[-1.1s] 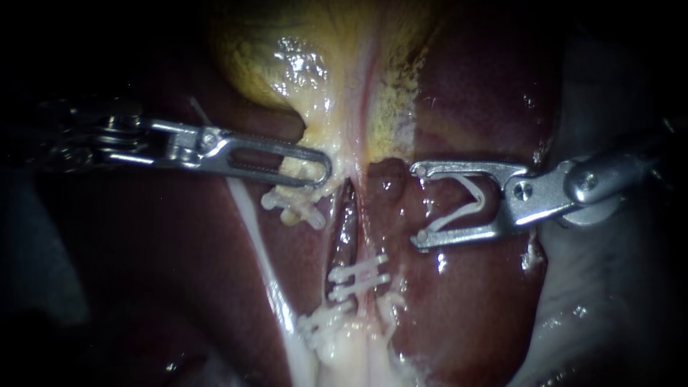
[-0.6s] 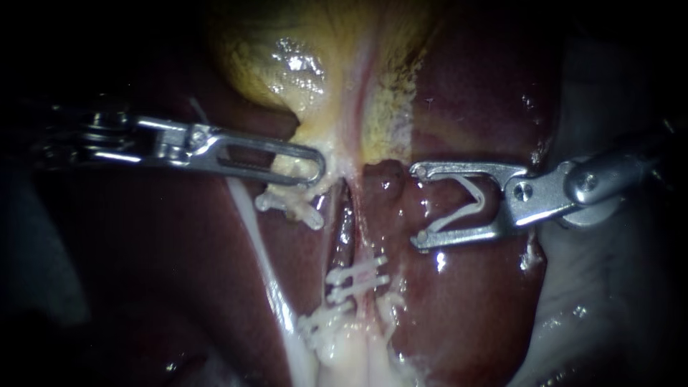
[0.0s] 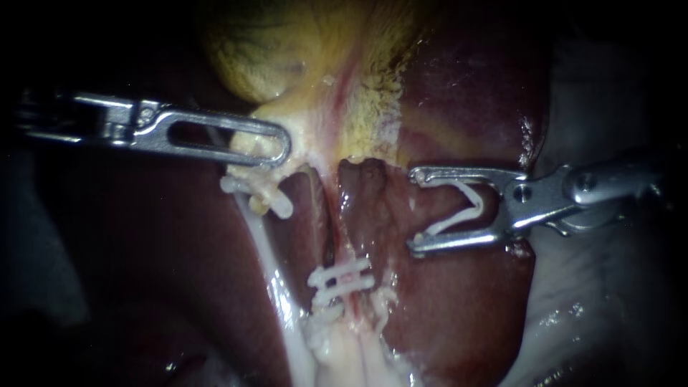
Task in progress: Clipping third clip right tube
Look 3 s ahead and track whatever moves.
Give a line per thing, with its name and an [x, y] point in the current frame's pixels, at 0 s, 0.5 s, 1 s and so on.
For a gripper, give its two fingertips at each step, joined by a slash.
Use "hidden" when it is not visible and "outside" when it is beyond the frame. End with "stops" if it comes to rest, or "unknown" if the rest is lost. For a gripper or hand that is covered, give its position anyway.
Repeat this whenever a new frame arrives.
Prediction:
white surgical clip: [451, 205] [408, 205] [372, 208] [335, 218] [324, 204] [324, 196] [325, 196]
right gripper: [410, 174]/[410, 247] [369, 179]/[364, 246] [338, 186]/[328, 247] [301, 200]/[299, 254] [283, 184]/[285, 232] [281, 189]/[282, 217] [285, 195]/[283, 215]

